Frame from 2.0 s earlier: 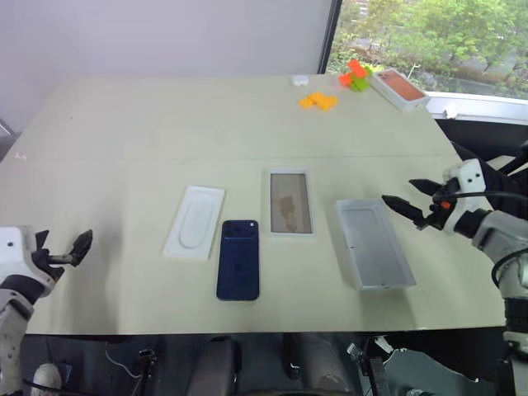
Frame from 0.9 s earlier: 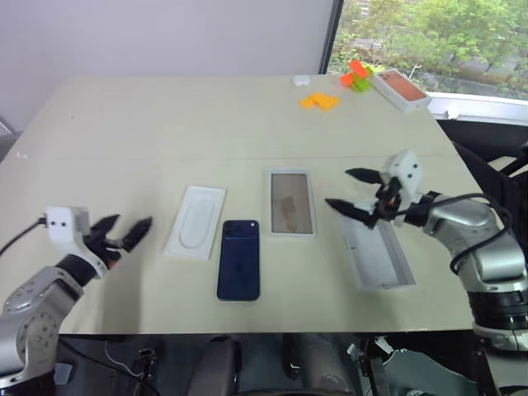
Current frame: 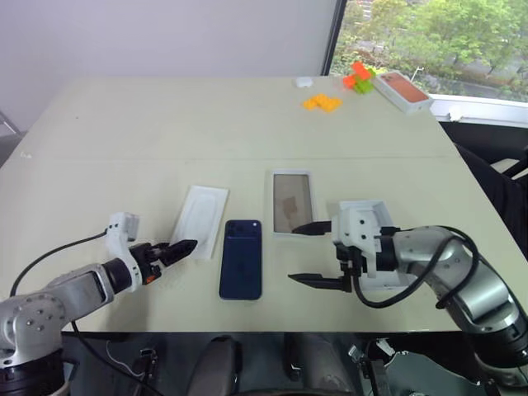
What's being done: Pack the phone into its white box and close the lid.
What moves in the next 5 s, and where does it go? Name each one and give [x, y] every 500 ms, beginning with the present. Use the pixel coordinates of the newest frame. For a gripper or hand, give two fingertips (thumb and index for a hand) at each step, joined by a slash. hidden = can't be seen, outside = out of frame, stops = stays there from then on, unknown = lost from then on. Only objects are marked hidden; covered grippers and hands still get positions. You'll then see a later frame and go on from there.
white moulded insert tray: [200, 222] [191, 205] [210, 166] [289, 175] [294, 192] [302, 195] [302, 195] [299, 197] [300, 200] [295, 204] [296, 204]
left gripper: [198, 240]/[183, 246] [183, 243]/[181, 246] [205, 209]/[203, 212] [280, 206]/[278, 210] [282, 219]/[280, 224] [292, 222]/[290, 225] [292, 220]/[290, 224] [288, 220]/[287, 225] [289, 224]/[287, 229] [285, 205]/[279, 210] [249, 205]/[237, 204]
right gripper: [287, 276]/[291, 231] [285, 280]/[287, 236] [292, 269]/[296, 225] [307, 261]/[313, 219] [308, 262]/[314, 219] [307, 259]/[314, 218] [321, 239]/[334, 202] [328, 237]/[343, 201] [328, 237]/[344, 202] [328, 234]/[343, 200] [311, 224]/[322, 198]

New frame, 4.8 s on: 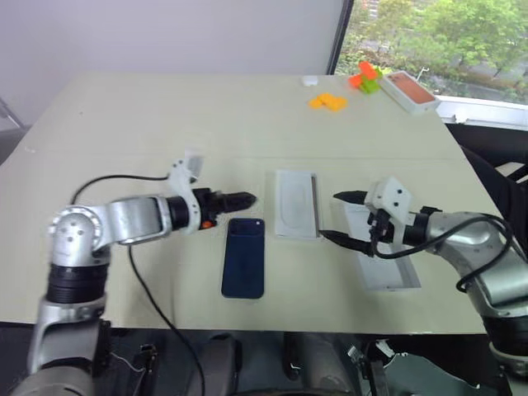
left gripper: [257, 197]/[251, 203] [238, 218]/[217, 205] [232, 237]/[208, 213] [236, 245]/[214, 219] [239, 245]/[217, 217] [240, 252]/[219, 222] [238, 251]/[218, 222] [230, 247]/[210, 221] [209, 250]/[186, 233] [207, 261]/[189, 255] [219, 266]/[208, 268]
right gripper: [318, 231]/[332, 196] [301, 213]/[306, 201] [299, 207]/[301, 204] [297, 203]/[299, 200] [289, 203]/[290, 200] [294, 209]/[295, 206] [287, 193]/[289, 189] [286, 193]/[288, 190] [279, 225]/[280, 218] [270, 248]/[271, 241] [266, 253]/[266, 249]
human hand: outside outside outside [438, 103]/[436, 92] [438, 113]/[433, 102] [436, 114]/[432, 103] [435, 112]/[430, 103] [433, 111]/[429, 104] [431, 112]/[428, 104] [432, 116]/[428, 106] [433, 119]/[428, 107]

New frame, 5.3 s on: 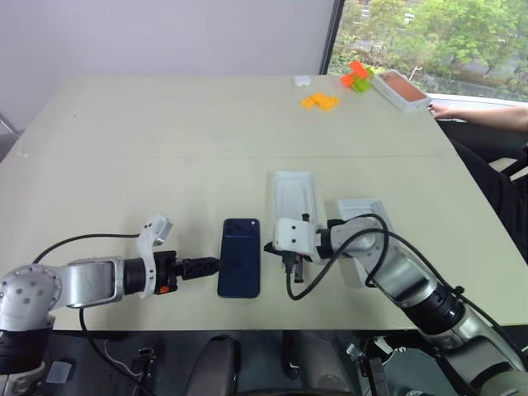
dark blue phone: [239, 257] [233, 263] [242, 261] [247, 262] [245, 262] [241, 263] [237, 265] [238, 265] [240, 262] [234, 251] [231, 232]
left gripper: [223, 263]/[216, 267] [230, 262]/[219, 267] [240, 256]/[229, 262] [247, 257]/[235, 263] [243, 259]/[233, 264] [241, 259]/[231, 265] [245, 262]/[235, 268] [239, 268]/[233, 271] [234, 266]/[229, 271] [229, 256]/[225, 261] [230, 238]/[226, 242]
right gripper: [263, 250]/[264, 247] [250, 252]/[251, 249] [251, 253]/[252, 249] [254, 254]/[255, 250] [268, 256]/[269, 253] [259, 257]/[259, 253] [253, 257]/[254, 253] [256, 256]/[257, 253] [265, 253]/[266, 250] [284, 240]/[286, 234] [299, 241]/[301, 228]
human hand: [434, 117]/[429, 106] [437, 120]/[435, 106] [442, 116]/[444, 92] outside outside outside [427, 110]/[422, 91] [443, 110]/[442, 98] [515, 109]/[512, 100] [520, 130]/[517, 121] [522, 136]/[519, 127]

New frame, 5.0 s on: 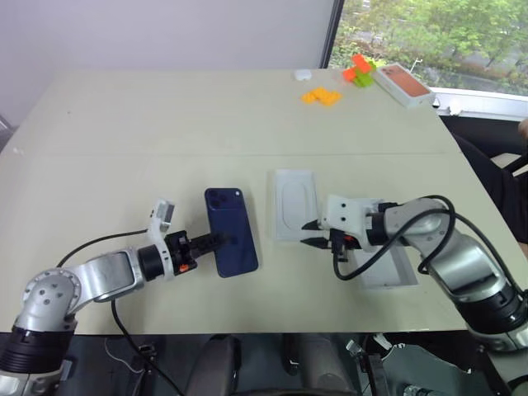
white moulded insert tray: [296, 204] [298, 207] [297, 216] [279, 237] stops
white box base: [296, 205] [298, 208] [297, 218] [279, 239] stops
dark blue phone: [231, 232] [231, 232] [230, 228] [227, 218] [254, 221] [276, 233] [281, 233] [280, 233] [278, 234] [278, 239] [278, 239]
left gripper: [230, 238]/[226, 242] [231, 237]/[227, 241] [230, 234]/[225, 238] [226, 224]/[221, 228] [251, 226]/[247, 231] [271, 237]/[266, 241] [277, 236]/[273, 240] [275, 236]/[271, 241] [273, 238]/[268, 242] [281, 236]/[269, 244] [272, 237]/[259, 245]
right gripper: [299, 241]/[301, 228] [302, 245]/[303, 239] [302, 258]/[303, 254] [289, 280]/[290, 272] [295, 274]/[294, 249] [309, 262]/[310, 238] stops

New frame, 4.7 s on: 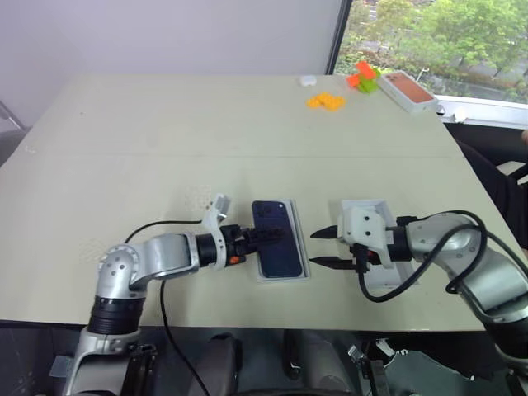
left gripper: [285, 233]/[269, 243] [263, 240]/[253, 246] [230, 230]/[225, 233] [230, 218]/[228, 221] [251, 228]/[248, 230] [248, 232]/[245, 235] [221, 230]/[218, 232] [211, 232]/[209, 234] [219, 250]/[216, 252] [225, 252]/[222, 254] [236, 243]/[234, 246]
right gripper: [309, 260]/[309, 237] [306, 260]/[307, 236] [299, 245]/[299, 233] [291, 233]/[292, 229] [290, 231]/[291, 228] [283, 228]/[284, 225] [265, 227]/[266, 223] [258, 229]/[260, 226] [289, 224]/[290, 221] [311, 232]/[321, 209] [328, 236]/[349, 212]

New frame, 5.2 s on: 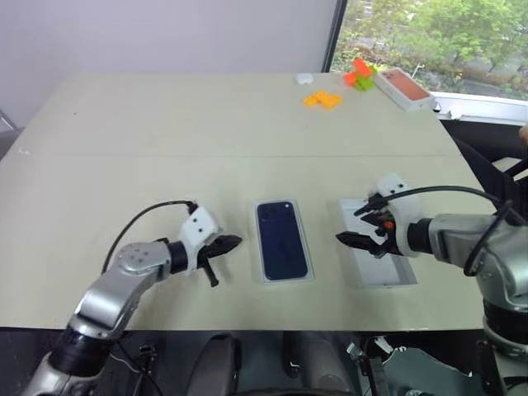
white moulded insert tray: [283, 239] [293, 240] stops
white box base: [283, 241] [293, 242] stops
white box lid with phone picture: [377, 243] [376, 243] [376, 243] [375, 243] [373, 215] [322, 202] [286, 216] [250, 229] [277, 229] stops
left gripper: [243, 238]/[240, 241] [267, 240]/[265, 243] [249, 233]/[247, 235] [250, 234]/[248, 236] [242, 229]/[239, 232] [233, 221]/[231, 223] [235, 218]/[233, 221] [237, 216]/[234, 219] [273, 224]/[271, 226] [229, 209]/[227, 211] [245, 234]/[243, 236]
right gripper: [335, 235]/[360, 218] [339, 233]/[365, 216] [333, 237]/[351, 227] [338, 244]/[342, 242] [341, 222]/[343, 219] [303, 197]/[306, 194] [279, 198]/[284, 195] [255, 200]/[262, 196] [313, 210]/[333, 195] [316, 219]/[334, 194] [316, 224]/[318, 222]

